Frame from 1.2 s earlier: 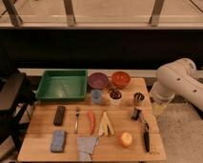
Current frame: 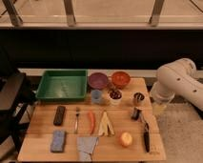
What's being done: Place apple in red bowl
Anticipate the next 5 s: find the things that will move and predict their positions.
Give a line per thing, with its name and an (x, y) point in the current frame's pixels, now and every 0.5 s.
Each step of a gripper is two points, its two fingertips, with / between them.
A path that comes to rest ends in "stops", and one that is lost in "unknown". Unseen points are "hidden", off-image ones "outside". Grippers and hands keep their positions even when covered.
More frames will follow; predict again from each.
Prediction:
red-yellow apple: (126, 139) (126, 139) (126, 139) (126, 139) (126, 139) (126, 139) (126, 139) (126, 139) (126, 139) (133, 131) (141, 120)
robot's right gripper: (156, 115)/(151, 96) (156, 115)/(151, 96) (156, 115)/(151, 96) (151, 121)/(144, 101) (143, 131)/(134, 112) (142, 133)/(132, 114) (135, 138)/(126, 120) (134, 144)/(122, 126) (131, 148)/(122, 131) (130, 138)/(128, 132) (144, 121)/(144, 119)

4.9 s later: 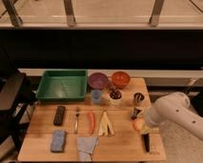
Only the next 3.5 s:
red-yellow apple: (139, 125) (148, 102) (147, 96) (145, 87) (141, 77) (132, 71) (124, 69) (121, 68)
robot's right gripper: (141, 124)/(141, 123) (150, 103)/(150, 102) (150, 97)/(150, 95) (150, 92)/(150, 91) (144, 79)/(144, 75) (133, 77)/(132, 64) (126, 76)/(124, 60) (124, 76)/(123, 60)

